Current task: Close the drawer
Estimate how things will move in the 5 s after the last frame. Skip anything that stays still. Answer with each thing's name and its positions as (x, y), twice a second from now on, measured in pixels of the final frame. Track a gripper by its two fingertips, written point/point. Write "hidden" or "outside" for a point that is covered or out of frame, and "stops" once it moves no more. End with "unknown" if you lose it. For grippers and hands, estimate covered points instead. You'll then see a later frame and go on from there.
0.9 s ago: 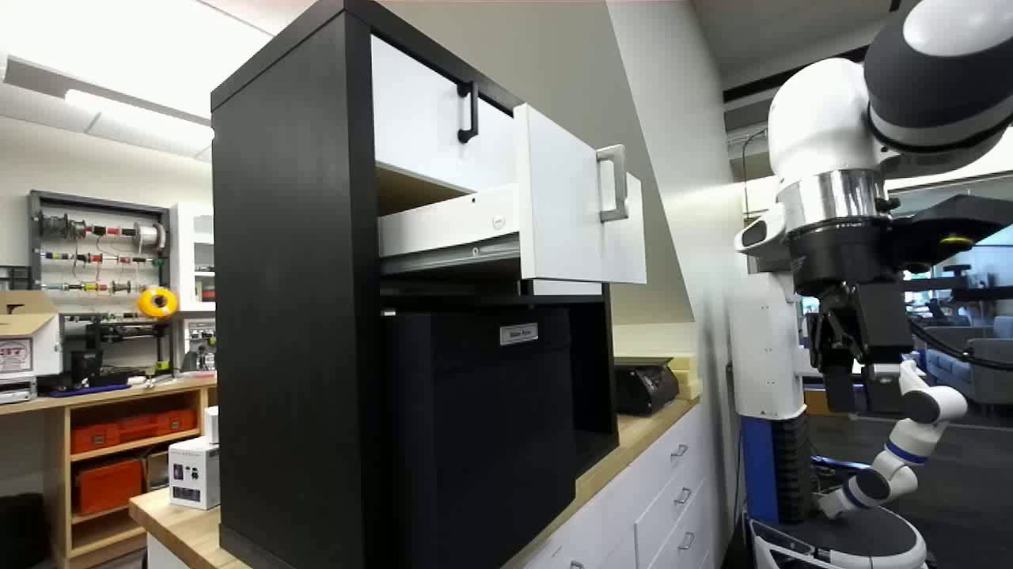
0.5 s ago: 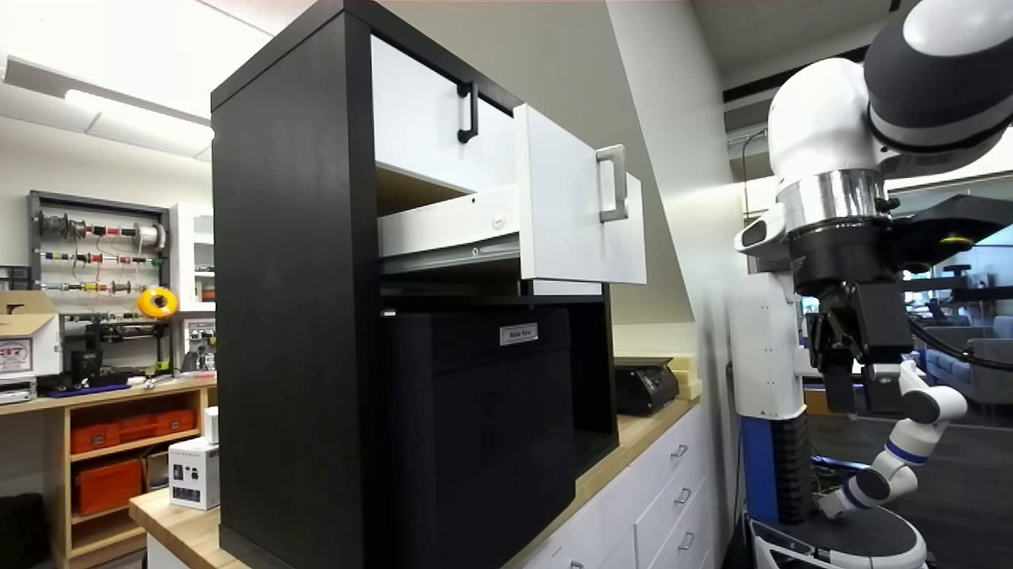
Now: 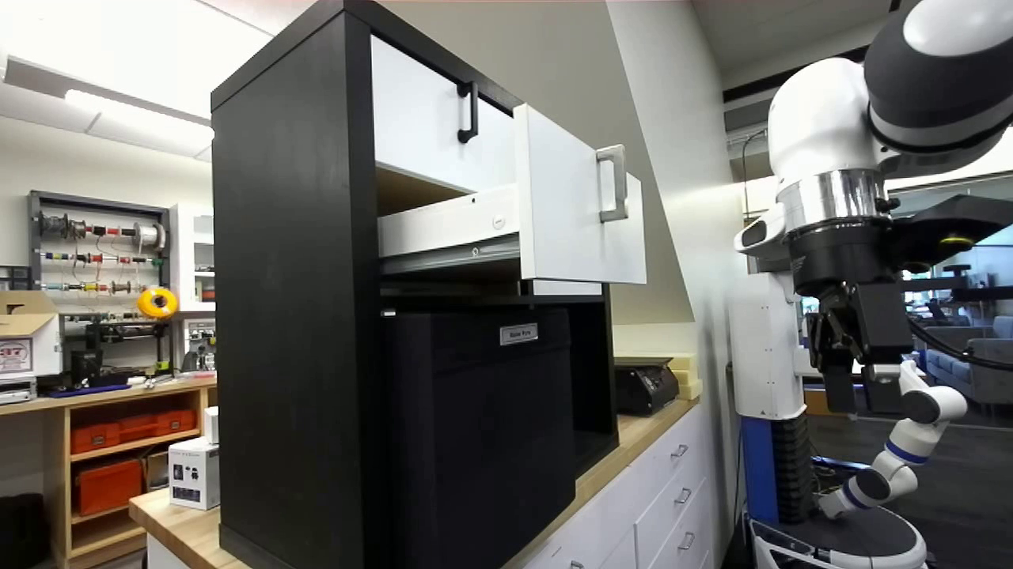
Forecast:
gripper: (842, 412)/(883, 416) (822, 389)/(841, 395) (793, 344)/(784, 354) (775, 300)/(756, 310) (747, 254)/(726, 258) (711, 222)/(689, 219) (679, 210)/(657, 204) (651, 221)/(627, 217) (647, 222)/(622, 218) (647, 222)/(622, 218) (638, 213)/(615, 209)

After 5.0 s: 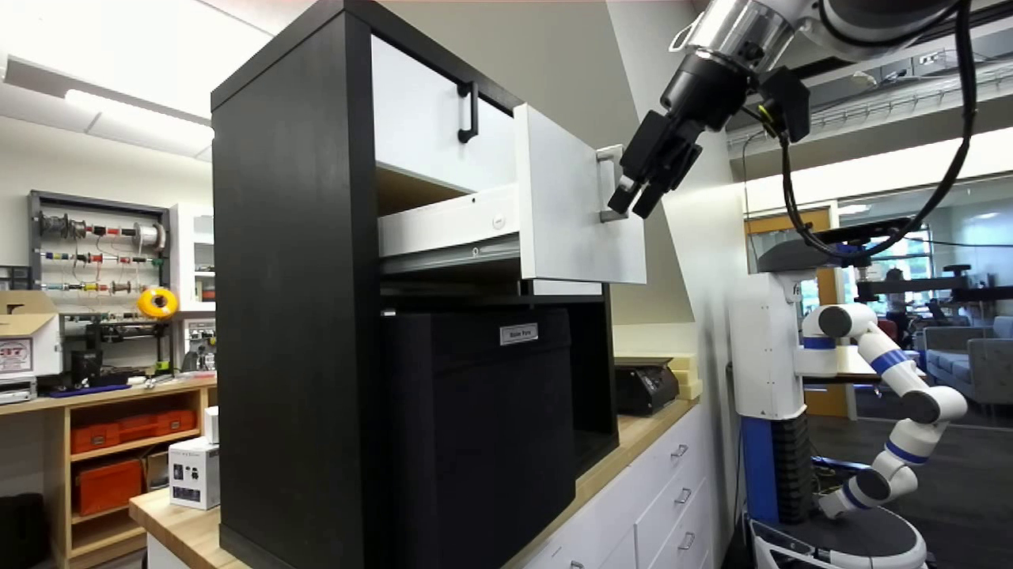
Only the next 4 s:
white drawer with silver handle: (535, 210) (527, 212) (519, 215) (507, 219) (476, 228) (457, 235) stops
gripper: (638, 213)/(615, 209) (624, 216)/(613, 214) (615, 218)/(610, 217) (572, 225)/(567, 224) (522, 234)/(517, 233) (491, 241)/(485, 240) (478, 244)/(473, 243) (488, 242)/(472, 241) (512, 239)/(481, 237)

